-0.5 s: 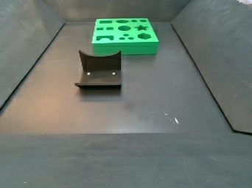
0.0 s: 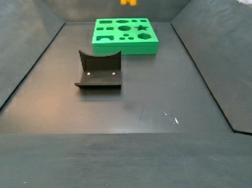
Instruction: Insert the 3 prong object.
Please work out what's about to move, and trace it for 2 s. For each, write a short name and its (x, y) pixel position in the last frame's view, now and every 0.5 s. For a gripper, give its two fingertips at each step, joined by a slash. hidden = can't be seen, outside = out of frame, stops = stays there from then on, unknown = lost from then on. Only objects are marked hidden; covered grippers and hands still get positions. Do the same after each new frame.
orange three-prong peg: (128, 2) (128, 10) (127, 15) (127, 19) (127, 23)
robot gripper: outside (117, 9)/(136, 5) (117, 13)/(135, 9) (116, 19)/(135, 16) (116, 24)/(134, 21)

